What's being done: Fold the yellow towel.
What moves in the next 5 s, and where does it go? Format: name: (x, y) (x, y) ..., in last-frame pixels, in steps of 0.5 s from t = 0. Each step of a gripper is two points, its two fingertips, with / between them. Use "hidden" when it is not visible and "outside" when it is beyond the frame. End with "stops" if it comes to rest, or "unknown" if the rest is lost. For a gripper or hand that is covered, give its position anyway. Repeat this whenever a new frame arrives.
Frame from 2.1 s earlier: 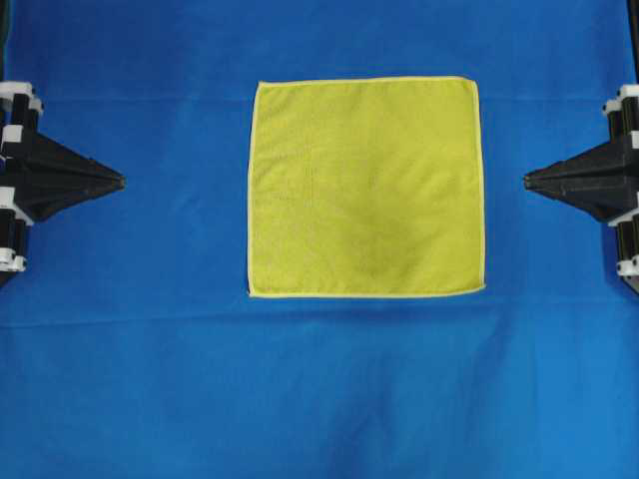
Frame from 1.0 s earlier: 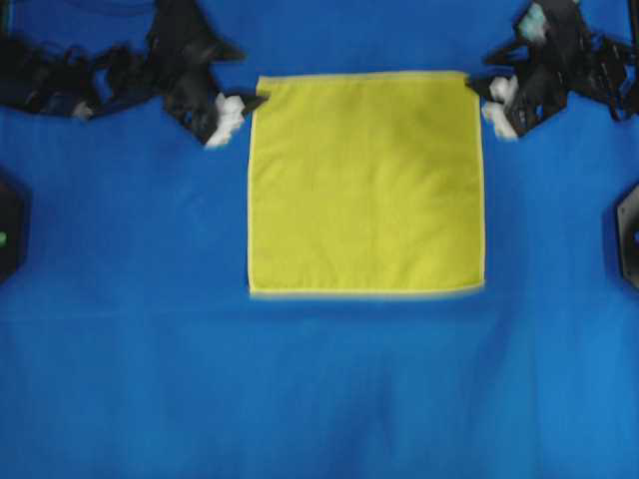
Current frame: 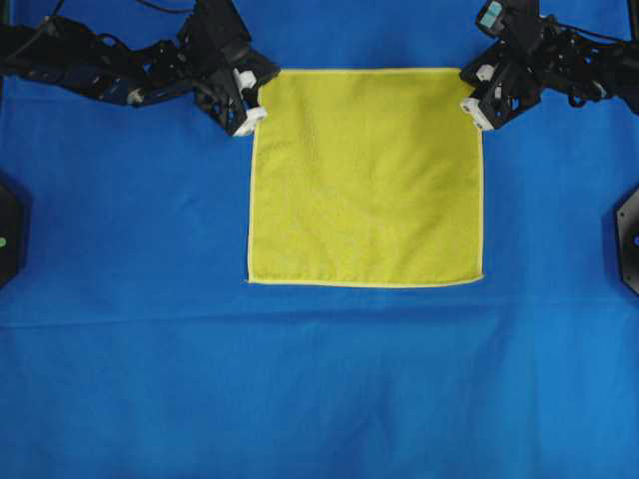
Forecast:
yellow towel: (366, 177) (367, 181) (367, 186) (367, 199) (367, 213) (366, 225) (366, 225) (365, 225) (365, 222) (368, 219) (376, 188)
robot's left gripper: (266, 75)/(270, 81) (275, 42)/(279, 49) (278, 93)/(280, 101) (277, 217)/(277, 225) (274, 255)/(273, 263) (274, 233)/(273, 271) (272, 175)/(276, 219) (266, 147)/(275, 186) (261, 163)/(264, 174) (260, 168)/(262, 176) (260, 171)/(261, 181)
robot's right gripper: (460, 76)/(472, 63) (468, 60)/(480, 46) (466, 98)/(477, 84) (458, 197)/(465, 181) (460, 243)/(465, 226) (457, 261)/(469, 221) (456, 214)/(474, 163) (456, 200)/(480, 156) (456, 195)/(475, 161) (468, 184)/(476, 169) (475, 150)/(484, 134)

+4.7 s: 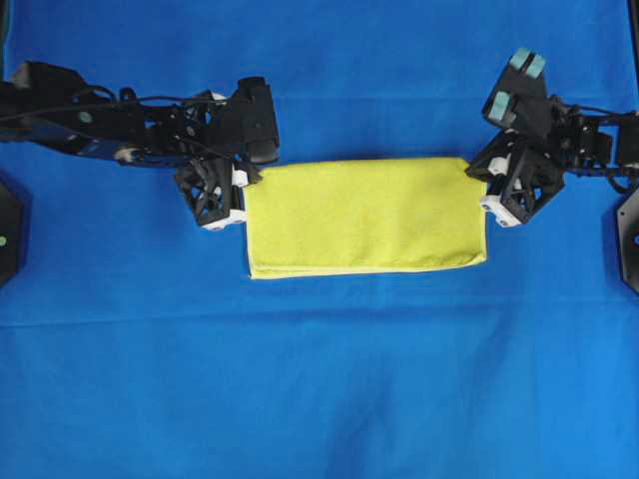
yellow towel: (366, 217) (381, 172) (400, 157) (401, 154) (429, 161) (438, 173) (418, 184) (393, 186) (370, 189) (359, 194) (359, 194)
robot's left gripper: (261, 168)/(263, 177) (260, 177)/(260, 188) (292, 228)/(291, 239) (386, 281)/(385, 293) (424, 286)/(423, 298) (491, 299)/(490, 310) (381, 298)/(381, 308) (351, 299)/(350, 309) (353, 275)/(348, 337) (314, 271)/(305, 336) (237, 162)/(236, 231)
robot's right gripper: (467, 175)/(476, 160) (481, 144)/(490, 126) (478, 99)/(490, 84) (428, 27)/(441, 13) (417, 21)/(430, 6) (476, 42)/(490, 28) (373, 65)/(384, 51) (352, 72)/(362, 57) (341, 91)/(370, 44) (362, 102)/(390, 52) (432, 154)/(450, 95)

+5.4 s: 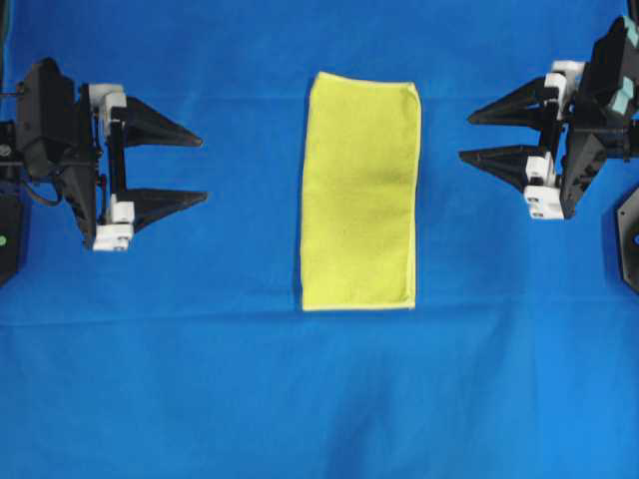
yellow towel: (359, 194) (359, 194) (359, 194) (360, 193) (360, 190) (358, 177) (357, 172) (355, 197) (353, 223) (352, 230) (352, 231)
robot's left gripper: (202, 134)/(206, 200) (244, 85)/(259, 146) (304, 58)/(326, 107) (320, 57)/(342, 98) (327, 80)/(331, 87) (332, 65)/(336, 73) (332, 58)/(336, 66) (329, 105)/(332, 115) (314, 214)/(315, 224) (320, 261)/(319, 271) (320, 242)/(319, 276)
robot's right gripper: (456, 168)/(471, 110) (438, 108)/(465, 57) (409, 96)/(441, 54) (398, 99)/(427, 63) (403, 95)/(413, 82) (405, 84)/(416, 70) (407, 69)/(418, 55) (404, 104)/(415, 87) (397, 199)/(404, 181) (398, 245)/(403, 226) (389, 266)/(400, 224)

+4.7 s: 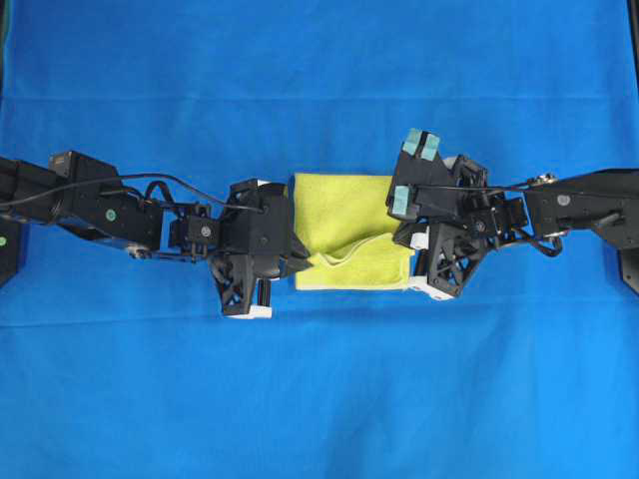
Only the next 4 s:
robot's left gripper: (320, 255)/(319, 265) (319, 234)/(317, 284) (295, 241)/(288, 295) (201, 208)/(191, 268) (118, 189)/(111, 243) (110, 187)/(103, 241) stops
robot's right gripper: (392, 247)/(398, 228) (386, 281)/(397, 229) (410, 285)/(419, 226) (481, 254)/(485, 191) (538, 226)/(541, 167) stops

